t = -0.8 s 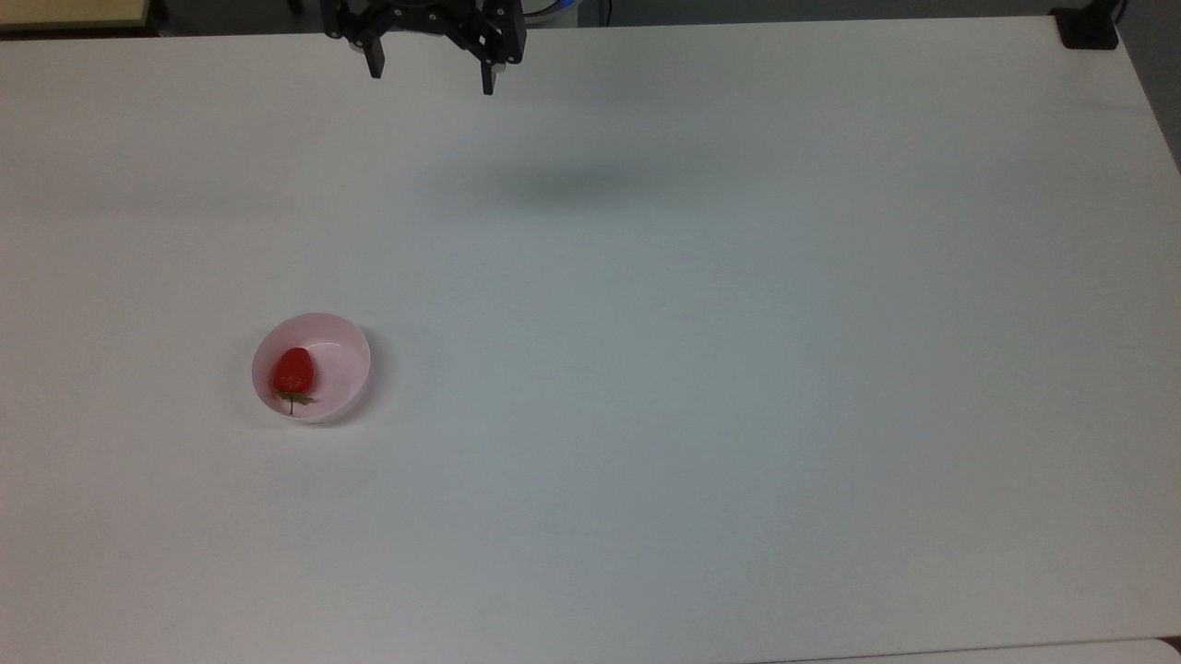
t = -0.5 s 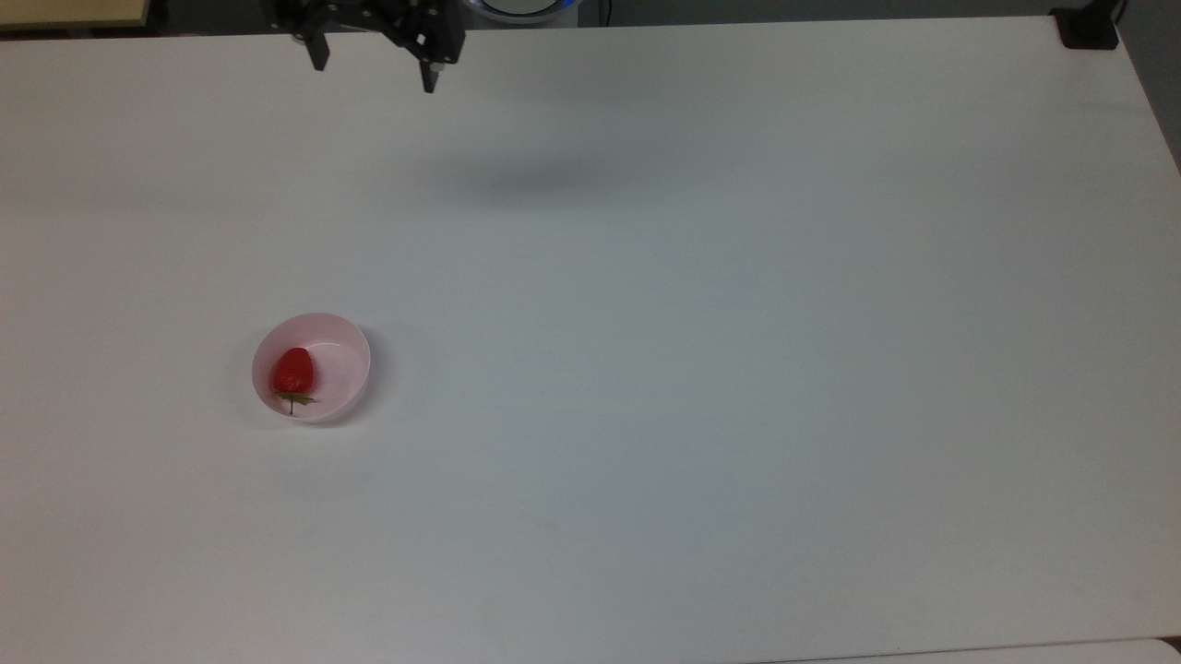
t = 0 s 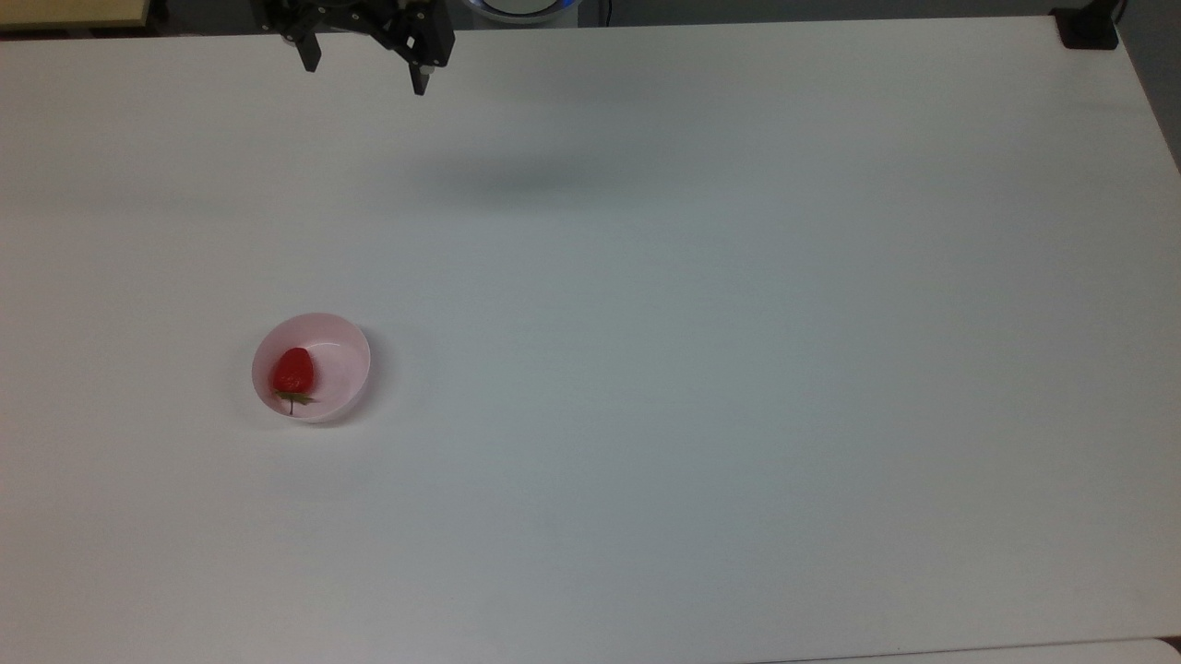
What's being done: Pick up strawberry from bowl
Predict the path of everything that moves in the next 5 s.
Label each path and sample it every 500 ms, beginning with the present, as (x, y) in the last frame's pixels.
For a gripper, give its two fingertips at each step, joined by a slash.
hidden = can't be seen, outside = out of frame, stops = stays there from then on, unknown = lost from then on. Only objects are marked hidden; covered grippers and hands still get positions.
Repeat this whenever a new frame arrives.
red strawberry: (293, 376) (293, 376) (293, 376) (293, 376) (293, 376) (293, 378) (287, 383) (264, 349) (195, 315) (157, 308) (166, 309)
gripper: (316, 65)/(414, 86) (265, 142)/(355, 169) (248, 242)/(314, 284) (256, 323)/(306, 358) (264, 349)/(313, 383) (277, 363)/(322, 396) (280, 375)/(308, 395) (265, 338)/(298, 356) (167, 307)/(205, 317) (145, 308)/(181, 317) (116, 288)/(197, 306)

